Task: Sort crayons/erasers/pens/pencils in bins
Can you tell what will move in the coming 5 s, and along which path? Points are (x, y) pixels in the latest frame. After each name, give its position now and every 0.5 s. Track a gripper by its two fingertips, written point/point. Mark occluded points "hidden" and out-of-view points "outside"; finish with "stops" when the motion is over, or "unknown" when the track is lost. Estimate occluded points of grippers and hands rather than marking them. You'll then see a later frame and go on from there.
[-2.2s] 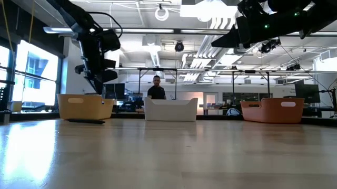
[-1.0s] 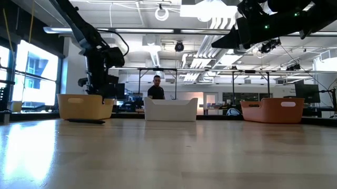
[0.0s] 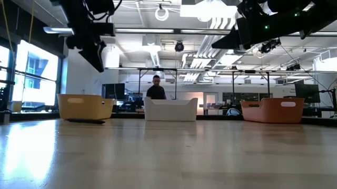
black pen: (85, 121) (85, 121) (85, 121) (87, 121) (96, 121) (106, 121) (110, 121) (110, 121) (110, 121) (115, 121) (137, 125)
robot's left gripper: (101, 71)/(101, 72) (89, 89)/(88, 89) (103, 108)/(97, 110) (107, 122)/(102, 125) (104, 123)/(103, 123) (139, 64)/(139, 64) (103, 93)/(102, 93) (90, 111)/(88, 112) (90, 119)/(88, 121) (90, 125)/(90, 125) (117, 120)/(117, 120)
robot's right gripper: (212, 46)/(212, 46) (212, 47)/(212, 47) (212, 47)/(212, 47) (212, 48)/(212, 48) (212, 49)/(212, 49) (212, 49)/(212, 49) (212, 50)/(212, 50) (212, 51)/(212, 51) (212, 51)/(212, 51) (214, 55)/(214, 55) (215, 62)/(214, 65)

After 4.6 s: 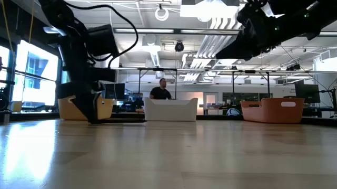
black pen: (117, 121) (142, 125) (141, 125) (140, 123) (126, 90) (135, 123) (153, 126) (155, 123) (161, 117) (195, 85) (247, 69)
robot's left gripper: (94, 125)/(93, 125) (119, 124)/(119, 124) (127, 133)/(127, 133) (111, 118)/(110, 119) (113, 127)/(113, 127) (117, 126)/(117, 126) (123, 122)/(123, 122) (132, 97)/(132, 97) (149, 37)/(149, 37) (126, 30)/(126, 30) (122, 27)/(122, 27)
robot's right gripper: (216, 56)/(216, 56) (212, 68)/(211, 71) (186, 100)/(186, 101) (182, 100)/(183, 101) (183, 100)/(183, 102) (171, 85)/(174, 89) (176, 118)/(180, 117) (164, 137)/(164, 137) (169, 119)/(170, 119) (197, 74)/(198, 74) (254, 66)/(255, 66)

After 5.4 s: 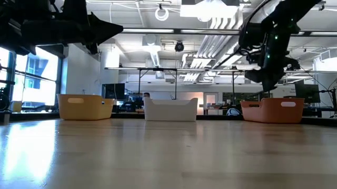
black pen: (264, 91) (262, 102) hidden hidden hidden hidden hidden hidden hidden hidden hidden
robot's left gripper: (122, 28)/(122, 28) (122, 28)/(122, 28) (123, 30)/(123, 30) (123, 30)/(123, 30) (123, 30)/(123, 30) (123, 32)/(123, 32) (124, 32)/(124, 32) (118, 29)/(118, 29) (101, 23)/(101, 23) (91, 20)/(91, 20) (86, 25)/(86, 25)
robot's right gripper: (267, 90)/(268, 90) (271, 101)/(272, 100) (269, 114)/(270, 113) (267, 117)/(270, 116) (259, 102)/(265, 100) (254, 78)/(255, 78) (233, 58)/(233, 58) (249, 28)/(249, 28) (258, 31)/(258, 31) (262, 34)/(262, 34) (256, 54)/(256, 54)

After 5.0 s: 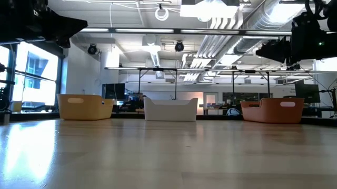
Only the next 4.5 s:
robot's left gripper: (86, 25)/(86, 25) (88, 41)/(88, 41) (88, 40)/(88, 40) (88, 44)/(88, 44) stops

